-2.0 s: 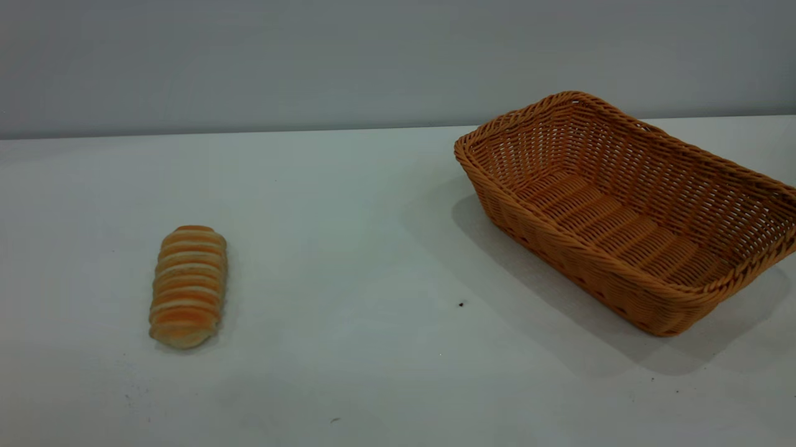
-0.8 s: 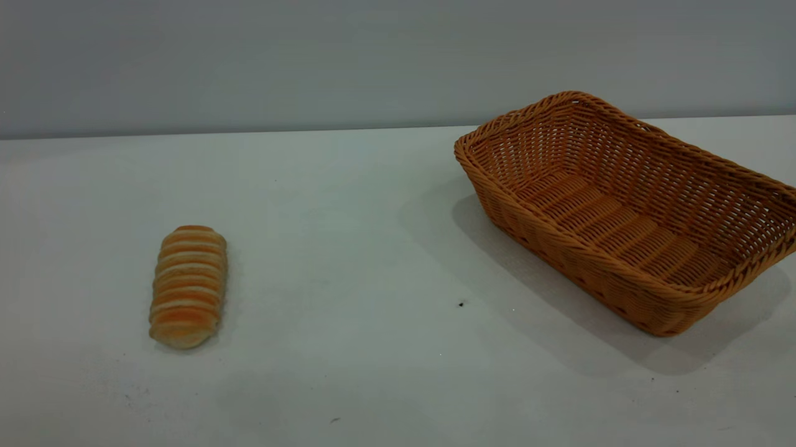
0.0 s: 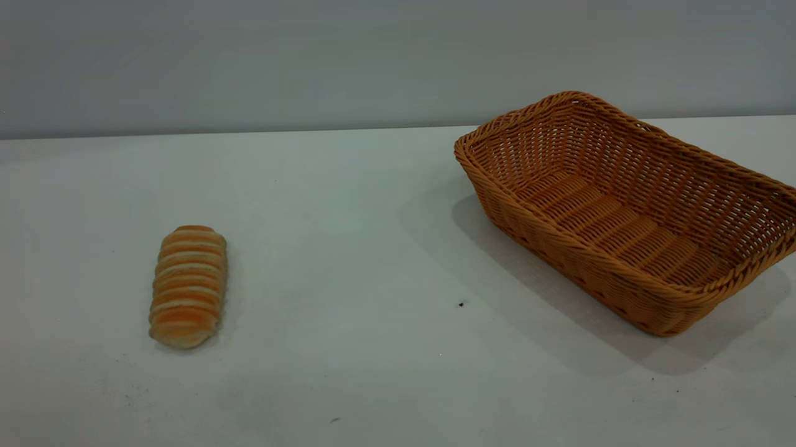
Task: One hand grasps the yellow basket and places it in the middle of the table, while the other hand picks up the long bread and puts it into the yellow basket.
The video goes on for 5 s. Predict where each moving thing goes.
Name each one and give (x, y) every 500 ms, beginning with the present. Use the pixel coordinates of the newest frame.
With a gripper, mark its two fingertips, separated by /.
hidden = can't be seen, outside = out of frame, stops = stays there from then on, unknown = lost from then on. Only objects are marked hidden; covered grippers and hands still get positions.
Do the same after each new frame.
robot's left gripper: outside outside (20, 92)/(55, 98) outside/(178, 1) outside outside (174, 12)/(203, 17) (175, 21)/(203, 27) stops
robot's right gripper: outside outside outside (704, 112)/(759, 141) outside outside (773, 241)/outside (748, 238)/outside (733, 251)/(779, 285) (704, 256)/(743, 290) (678, 271)/(714, 301)

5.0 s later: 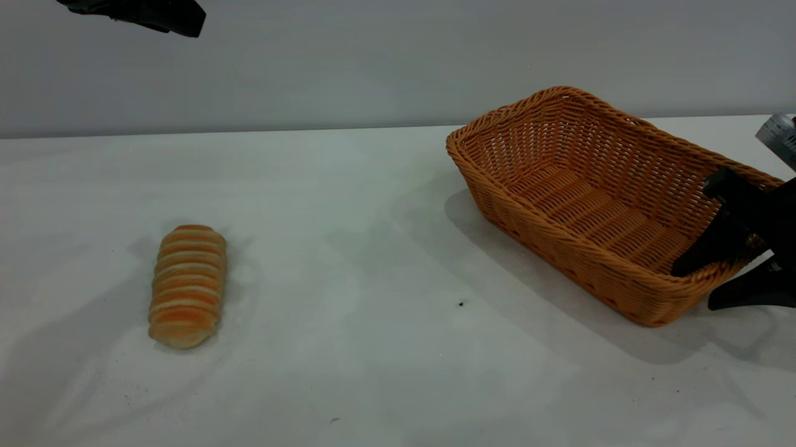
yellow wicker basket: (618, 205) (575, 205) (539, 220) (461, 237) (427, 263) (391, 263) (377, 278) stops
robot's right gripper: (677, 272)/(712, 301) (689, 289)/(696, 295) (685, 267)/(693, 270) (601, 258)/(610, 259) (560, 286)/(569, 288) (538, 302)/(547, 304) (518, 306)/(531, 309) (500, 304)/(551, 315) (581, 195)/(632, 209) outside outside

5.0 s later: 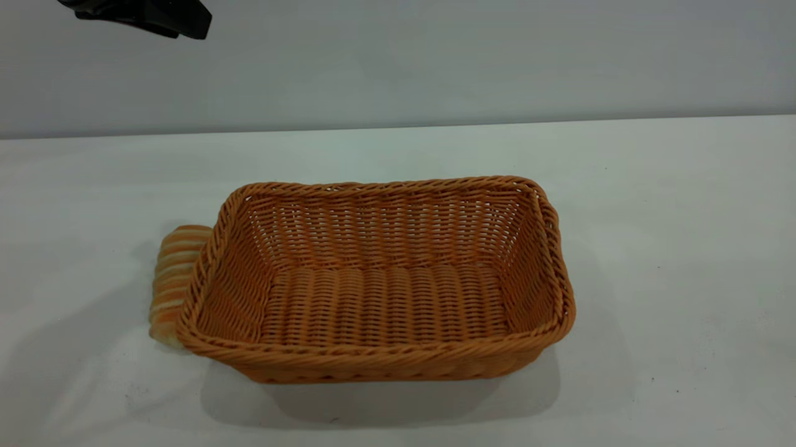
long striped bread: (189, 286) (189, 286) (189, 286) (189, 286) (189, 286) (189, 286) (189, 286) (189, 286) (179, 273) (167, 222) (230, 193)
robot's left gripper: (182, 25)/(209, 27) (182, 28)/(209, 31) (171, 42)/(197, 47) (81, 134)/(110, 131) (129, 219)/(153, 213) (139, 256)/(163, 251) (169, 257)/(190, 250) (180, 273)/(194, 268) (185, 261)/(186, 261) (126, 184)/(127, 184) (190, 109)/(191, 109)

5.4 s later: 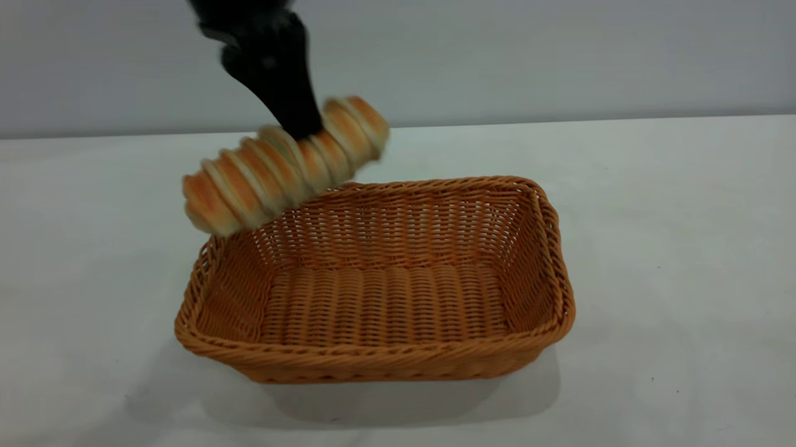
long striped bread: (285, 168) (319, 227) (342, 248) (370, 274) (381, 288) (386, 294) stops
robot's left gripper: (308, 134)/(308, 135) (348, 200)/(348, 201) (365, 224)/(365, 225) (384, 210)/(384, 221) (395, 139)/(403, 165) outside outside outside outside outside outside

